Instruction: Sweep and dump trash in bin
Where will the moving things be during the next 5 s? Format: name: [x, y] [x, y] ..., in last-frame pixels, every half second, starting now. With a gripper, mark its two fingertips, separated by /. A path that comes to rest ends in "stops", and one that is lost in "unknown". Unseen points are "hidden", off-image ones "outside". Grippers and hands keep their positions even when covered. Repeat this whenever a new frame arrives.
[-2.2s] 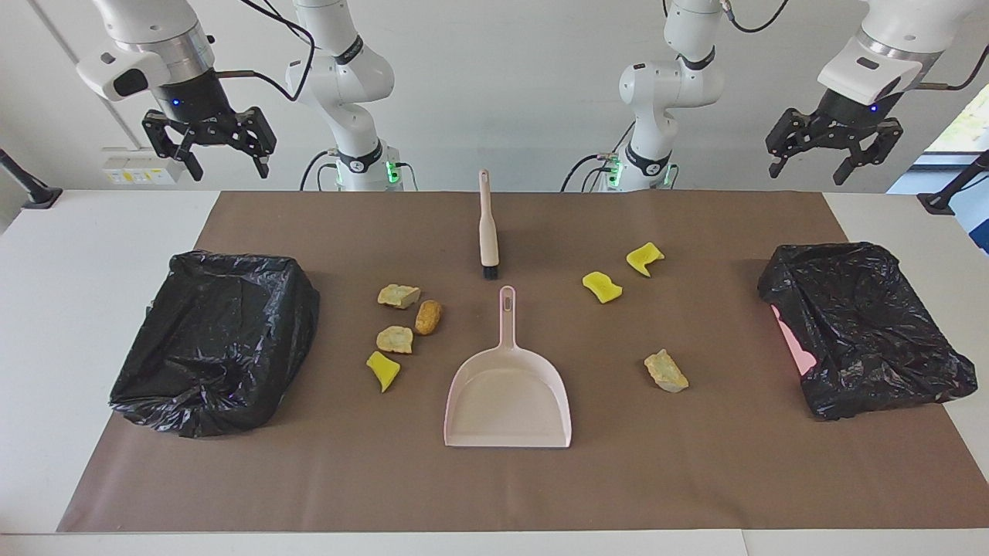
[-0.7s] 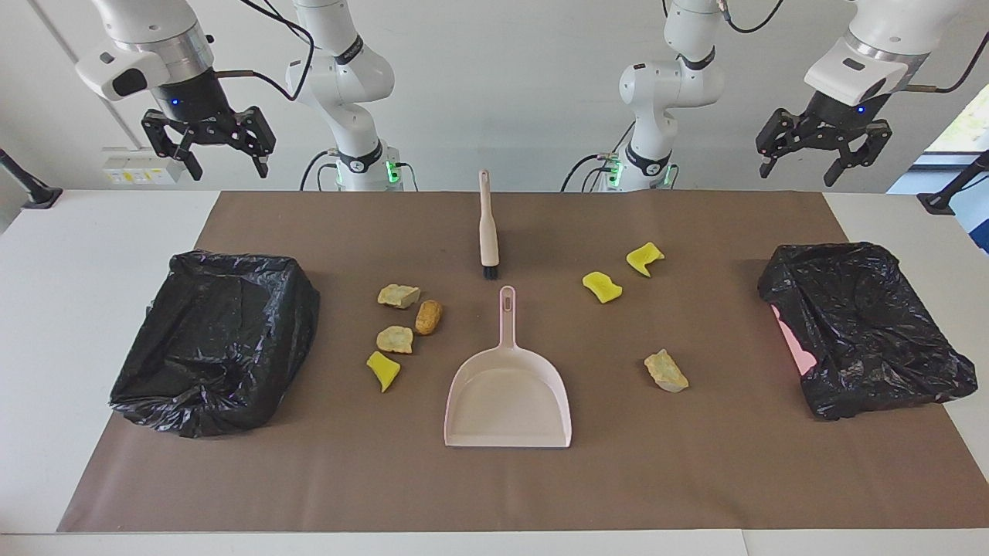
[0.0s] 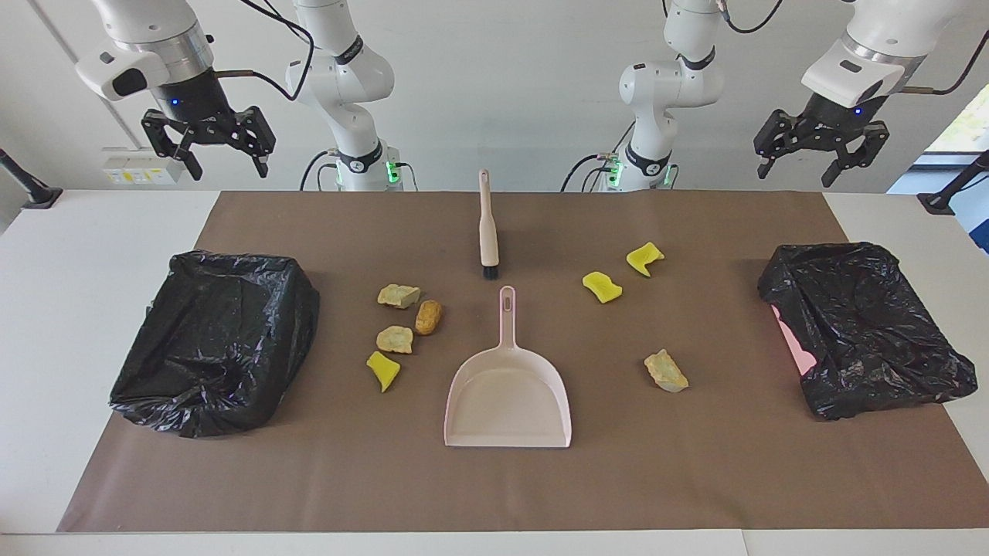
robot's left gripper: [765, 175]/[825, 182] [762, 174]/[822, 182] [763, 175]/[823, 182] [760, 174]/[820, 182] [713, 171]/[771, 180] [650, 162]/[703, 170] [615, 158]/[664, 167] [548, 165]/[593, 171] [493, 165]/[533, 169] [468, 186]/[505, 190] [473, 191]/[509, 194]
robot's right gripper: [201, 177]/[262, 175] [201, 176]/[261, 174] [218, 190]/[276, 187] [237, 233]/[293, 229] [252, 244]/[307, 239] [252, 244]/[307, 239] [270, 255]/[324, 251] [344, 290]/[394, 289] [398, 319]/[447, 316] [449, 335]/[497, 332] [471, 331]/[517, 328]

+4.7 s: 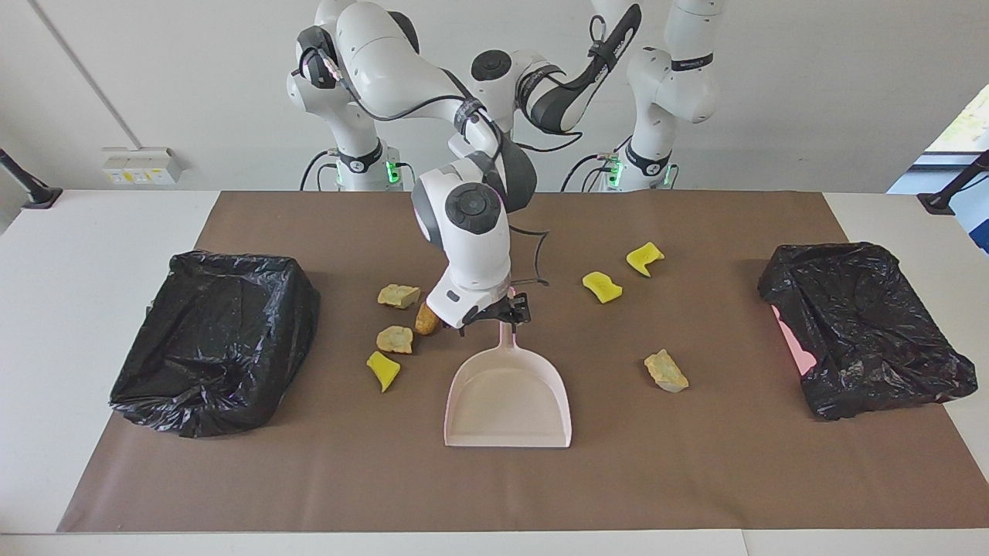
pink dustpan: [507, 389] [507, 389] [507, 389] [507, 389] [509, 387] [511, 367] [506, 321] [503, 287] [509, 276] [517, 275] [518, 275]
hand brush with beige handle: hidden hidden hidden hidden hidden [595, 259] [665, 297] [713, 339] [710, 362] [667, 328] [626, 295]
large beige chunk: [666, 371] [666, 371] [666, 371] [666, 371] [666, 371] [666, 371] [666, 371] [666, 371] [666, 371] [627, 345] [592, 327]
robot's left gripper: [474, 190]/[510, 193] [471, 192]/[506, 196] [482, 198]/[494, 200] [491, 197]/[501, 198] [538, 193]/[548, 193] [599, 218]/[611, 218] [679, 264]/[691, 265] [715, 310]/[728, 311] [703, 315]/[715, 319] [684, 278]/[695, 284] [645, 248]/[655, 253]
robot's right gripper: [467, 332]/[514, 329] [476, 328]/[521, 324] [478, 329]/[521, 323] [495, 326]/[518, 323] [484, 332]/[499, 326] [434, 314]/[446, 302] [443, 280]/[449, 267] [446, 264]/[449, 251] [455, 265]/[458, 253] [463, 264]/[466, 252] [463, 264]/[466, 252]

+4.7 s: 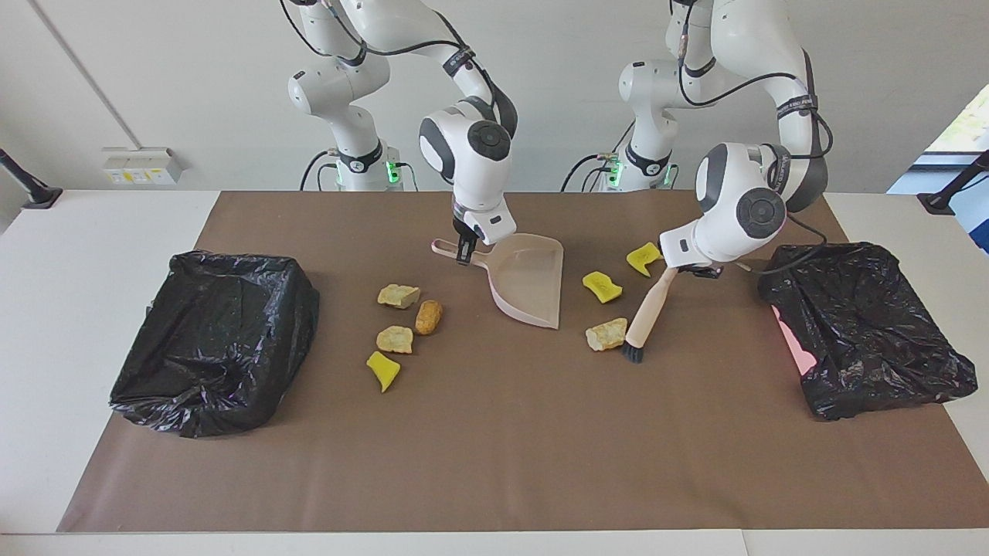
hand brush with beige handle: [651, 312] [607, 282] [577, 258] [618, 246] [659, 234] [677, 227] [660, 244] [613, 264] [565, 270] [550, 267] [555, 256]
yellow sponge scrap: [601, 286] [570, 272] [544, 260] [542, 261] [541, 263] [541, 263] [541, 263] [541, 262] [537, 261] [527, 258] [527, 256]
yellow sponge scrap: [644, 258] [644, 258] [644, 258] [644, 258] [644, 258] [644, 258] [639, 261] [595, 283] [547, 286] [529, 280] [530, 275]
large beige chunk: [607, 334] [580, 322] [559, 313] [559, 313] [559, 312] [559, 312] [559, 312] [559, 312] [543, 310] [522, 303] [516, 297]
robot's left gripper: [668, 261]/[678, 267] [622, 237]/[632, 242] [592, 218]/[601, 224] [608, 179]/[618, 184] [644, 186]/[655, 184] [650, 180]/[660, 175] [626, 207]/[635, 202] [583, 235]/[592, 231] [551, 234]/[562, 234] [541, 227]/[551, 229] [560, 213]/[571, 215]

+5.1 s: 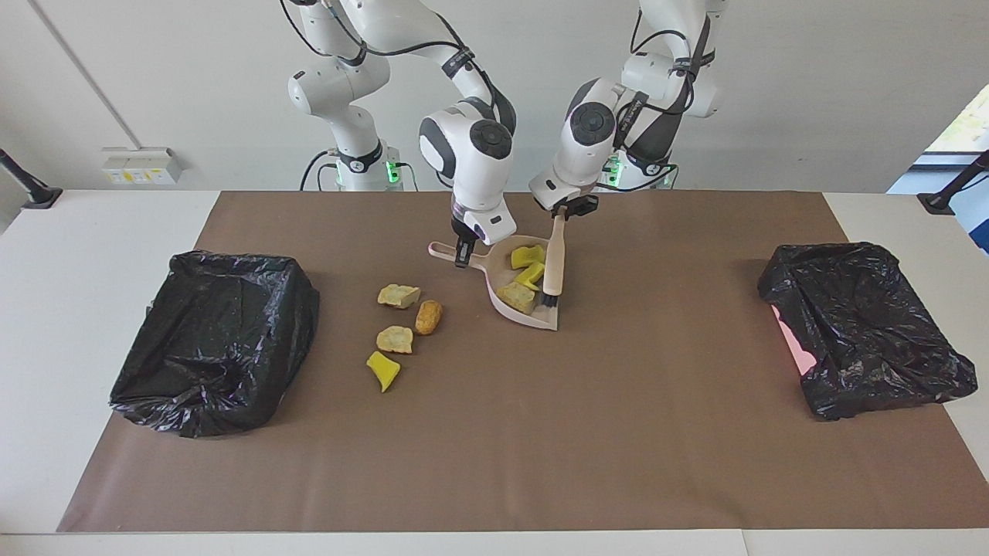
pink dustpan: [516, 278] [510, 281] [431, 273] [320, 276] [206, 295] [175, 305] [161, 296] [151, 275] [273, 272] [400, 315] [468, 350]
hand brush with beige handle: [555, 256] [576, 255] [556, 232] [543, 215] stops
yellow sponge scrap: [527, 256] [525, 259] [452, 252] [350, 254] [242, 272] [220, 282] [233, 281] stops
yellow sponge scrap: [530, 275] [529, 278] [448, 272] [336, 276] [226, 296] [220, 304] [254, 297] stops
large beige chunk: [516, 297] [512, 300] [421, 293] [300, 295] [185, 312] [186, 324] [234, 324] [232, 325] [219, 333] stops
robot's left gripper: [561, 213]/[572, 214] [567, 213]/[578, 213] [550, 198]/[561, 197] [533, 184]/[542, 183] [527, 181]/[541, 180] [513, 206]/[550, 206] [563, 228]/[609, 236] [673, 209]/[731, 219] [731, 180]/[791, 186] [749, 180]/[809, 187] [757, 181]/[818, 187]
robot's right gripper: [460, 266]/[463, 255] [451, 269]/[454, 257] [390, 253]/[395, 240] [256, 235]/[269, 223] [114, 249]/[129, 237] [84, 271]/[95, 256] [73, 284]/[75, 267] [48, 205]/[55, 188] [195, 213]/[209, 201] [339, 245]/[355, 238] [454, 283]/[470, 281]

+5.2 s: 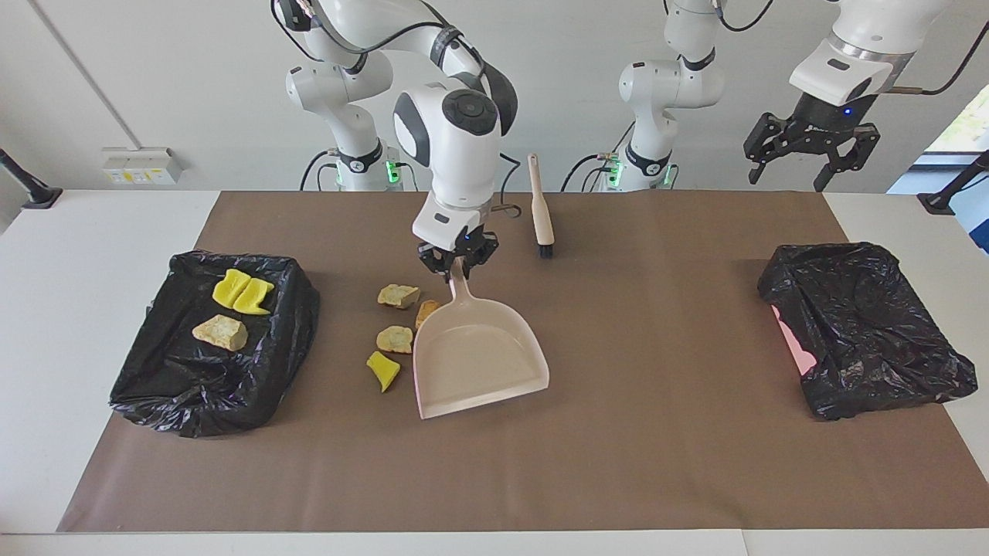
pink dustpan: [476, 354] [563, 381] [561, 380] [561, 380] [561, 380] [561, 380] [561, 380] [561, 380] [561, 380] [558, 382] [558, 388]
hand brush with beige handle: [541, 210] hidden hidden [541, 210] [541, 210] [541, 210] [541, 210] [540, 210] [534, 212] [498, 226] [441, 265]
robot's left gripper: [762, 182]/[821, 187] [764, 182]/[823, 186] [765, 182]/[824, 186] [761, 181]/[821, 185] [752, 186]/[812, 191] [655, 257]/[710, 266] [552, 295]/[599, 302] [542, 308]/[585, 315] [535, 316]/[576, 320] [543, 320]/[566, 322] [558, 326]/[573, 328]
robot's right gripper: [496, 300]/[512, 299] [548, 316]/[563, 315] [533, 301]/[569, 299] [526, 252]/[567, 250] [516, 196]/[553, 192] [512, 173]/[546, 167] [516, 181]/[549, 174] [526, 183]/[541, 180] [527, 183]/[537, 181] [493, 180]/[503, 178] [424, 232]/[436, 232]

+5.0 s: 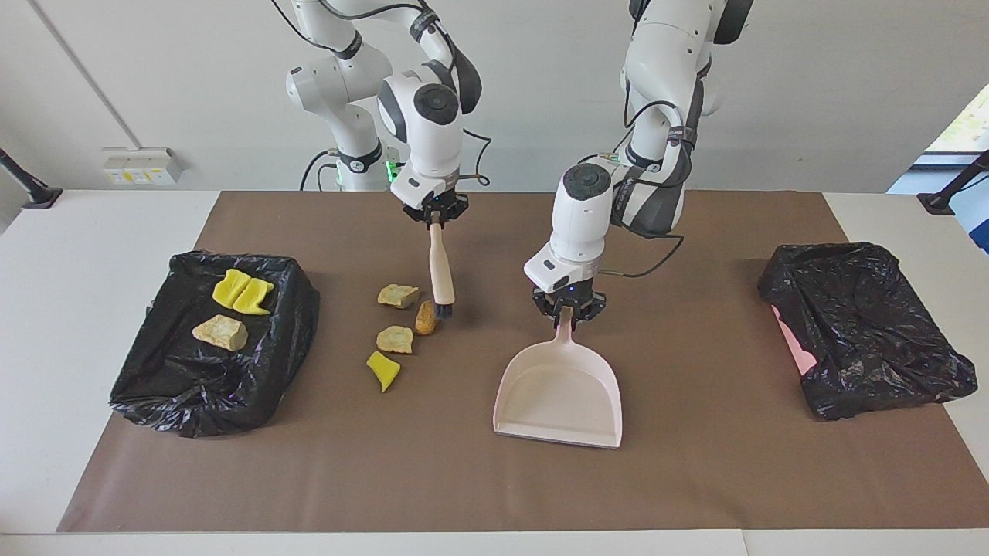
pink dustpan: [558, 388] [555, 383] [538, 331] [531, 318] [524, 305] [523, 300] [523, 298] [525, 300] stops
hand brush with beige handle: [440, 266] [395, 301] [373, 304] [382, 298] [382, 293] [424, 290] [475, 283] [463, 289] [388, 309] [349, 345] [451, 324]
beige chunk: [399, 295] [399, 295] [399, 295] [411, 291] [423, 287] [447, 280] [474, 273] [489, 276] [498, 287] stops
beige chunk: [394, 338] [394, 338] [397, 338] [412, 340] [424, 341] [442, 348] [449, 347] [450, 345] [450, 346] [450, 346] [505, 321]
orange-brown nugget: [428, 317] [428, 317] [428, 317] [432, 316] [439, 315] [458, 316] [502, 316] [529, 316] [540, 319] stops
yellow sponge scrap: [383, 369] [383, 369] [385, 369] [385, 368] [385, 368] [385, 368] [385, 368] [385, 368] [385, 368] [385, 368] [474, 328]
robot's left gripper: [558, 326]/[573, 328] [580, 305]/[593, 311] [586, 289]/[594, 300] [579, 284]/[583, 296] [574, 278]/[578, 289] [573, 276]/[577, 287] stops
robot's right gripper: [424, 233]/[435, 232] [348, 270]/[360, 271] [360, 263]/[371, 262] [385, 253]/[395, 252] [358, 242]/[369, 242] [396, 247]/[407, 246] [475, 242]/[485, 240] [452, 230]/[463, 227] [343, 271]/[356, 269] [339, 306]/[350, 303] [422, 287]/[432, 282]

